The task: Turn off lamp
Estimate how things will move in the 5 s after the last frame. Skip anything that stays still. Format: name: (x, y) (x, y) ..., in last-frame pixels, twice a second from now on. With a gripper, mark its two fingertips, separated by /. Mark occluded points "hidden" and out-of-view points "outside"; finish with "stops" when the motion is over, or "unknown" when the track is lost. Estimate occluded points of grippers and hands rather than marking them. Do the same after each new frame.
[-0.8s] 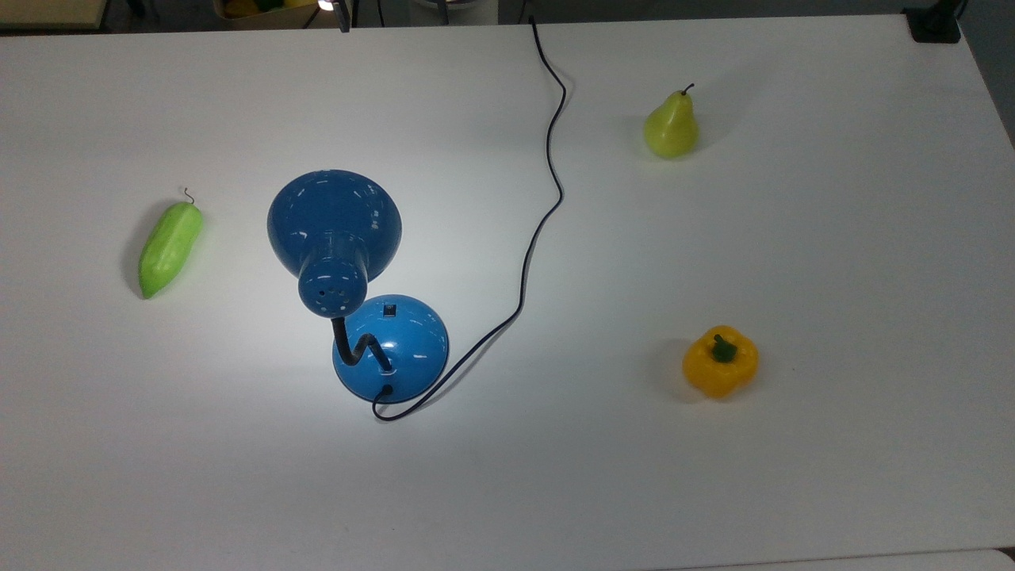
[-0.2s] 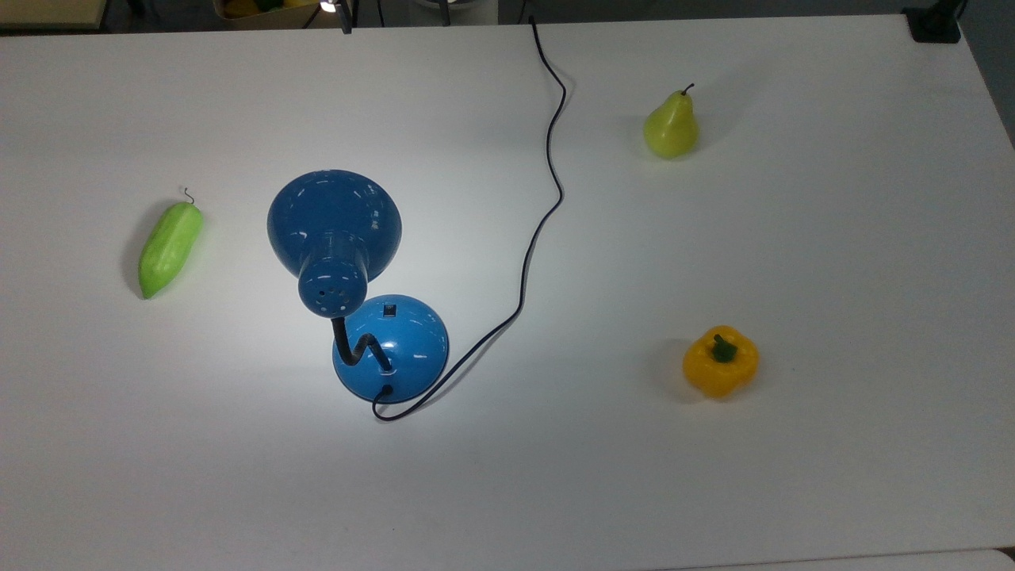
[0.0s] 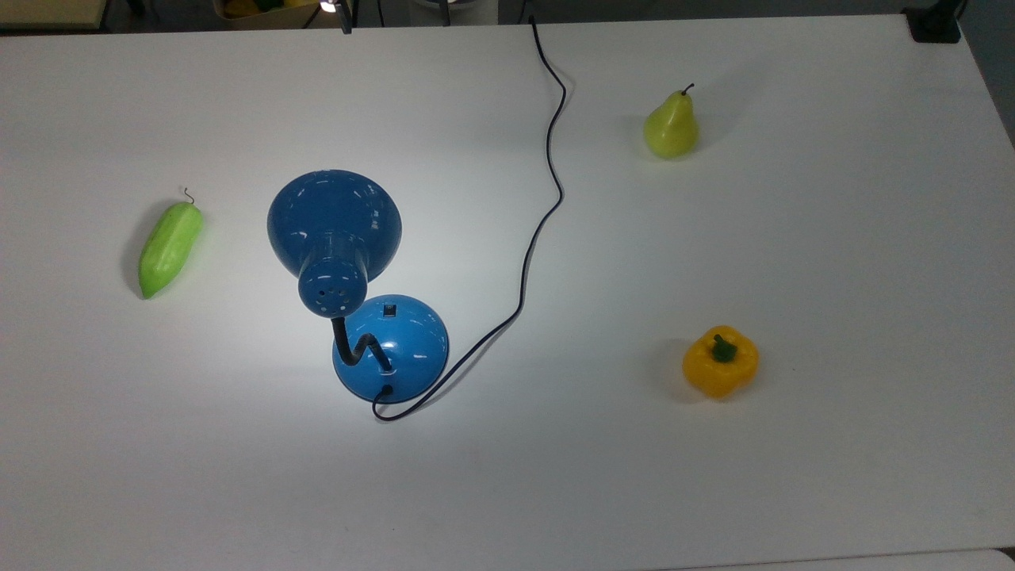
gripper: (350, 32)/(437, 23) (350, 32)/(437, 23) (349, 32)/(437, 23) (350, 32)/(437, 24) (352, 36)/(437, 27) (388, 46)/(416, 43) (402, 42)/(403, 42) (418, 42)/(419, 42) (424, 77)/(425, 77) (423, 134)/(423, 134) (419, 191)/(419, 191)

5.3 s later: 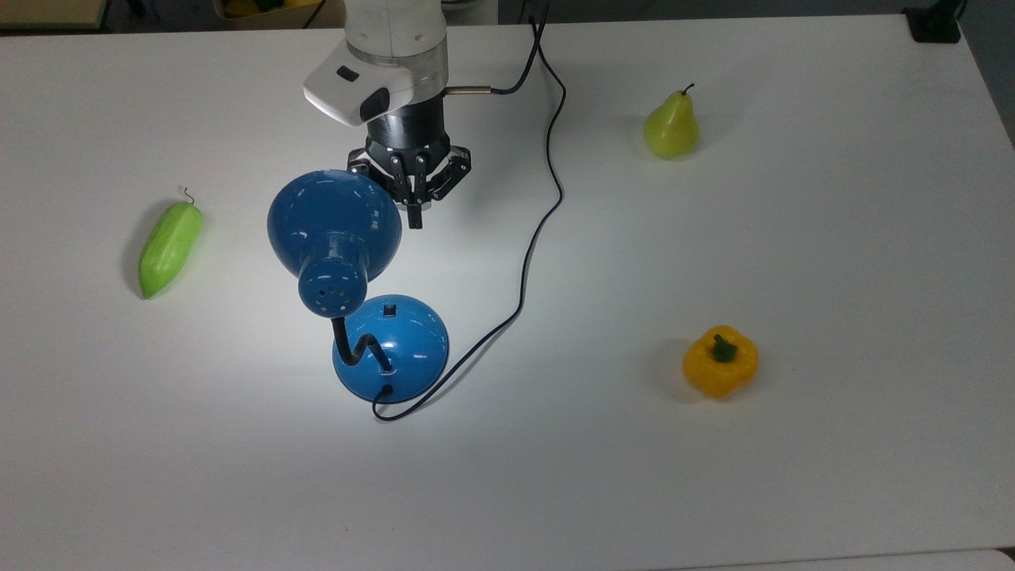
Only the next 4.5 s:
gripper: (417, 223)/(417, 223) (409, 271)/(410, 271) (391, 297)/(391, 297) (392, 301)/(393, 301) (392, 306)/(393, 306) (392, 308)/(393, 308) (390, 302)/(391, 302) (377, 230)/(383, 230) (345, 121)/(411, 124) (371, 36)/(454, 44)

